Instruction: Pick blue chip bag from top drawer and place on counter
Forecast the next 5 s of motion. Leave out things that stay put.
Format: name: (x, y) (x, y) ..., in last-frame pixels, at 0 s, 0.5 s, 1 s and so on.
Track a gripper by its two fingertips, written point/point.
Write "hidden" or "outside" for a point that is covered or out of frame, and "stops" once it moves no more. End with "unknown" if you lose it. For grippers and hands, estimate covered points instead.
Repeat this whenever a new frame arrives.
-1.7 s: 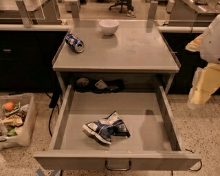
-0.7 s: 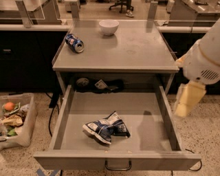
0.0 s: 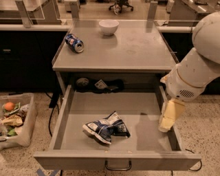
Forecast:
robot gripper: (163, 130)/(161, 80) (149, 128)/(150, 80) (132, 131)/(130, 85) (120, 136)/(115, 91) (120, 138)/(115, 92) (115, 140)/(112, 96) (110, 142)/(108, 100) (108, 145)/(108, 104) (109, 145)/(111, 108) (109, 141)/(111, 114) (109, 134)/(110, 119)

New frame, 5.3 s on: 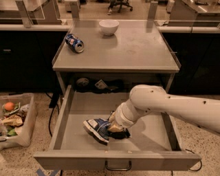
blue chip bag: (107, 128) (104, 111) (101, 93) (97, 76) (94, 69) (92, 66) (91, 63) (89, 47) (94, 42) (101, 48) (103, 50)
robot gripper: (109, 130)/(109, 121) (108, 111)/(108, 102) (108, 92)/(108, 83) (106, 74)/(105, 65) (101, 67)/(100, 58) (98, 64)/(97, 56) (97, 60)/(96, 52) (96, 45)/(95, 37) (100, 40)/(99, 32) (105, 46)/(104, 38) (107, 48)/(106, 40)

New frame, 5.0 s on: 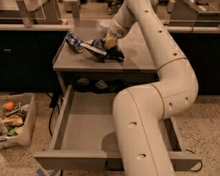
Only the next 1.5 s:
robot gripper: (107, 48)/(106, 40) (107, 48)/(106, 40) (106, 53)/(106, 37) (106, 58)/(106, 34)

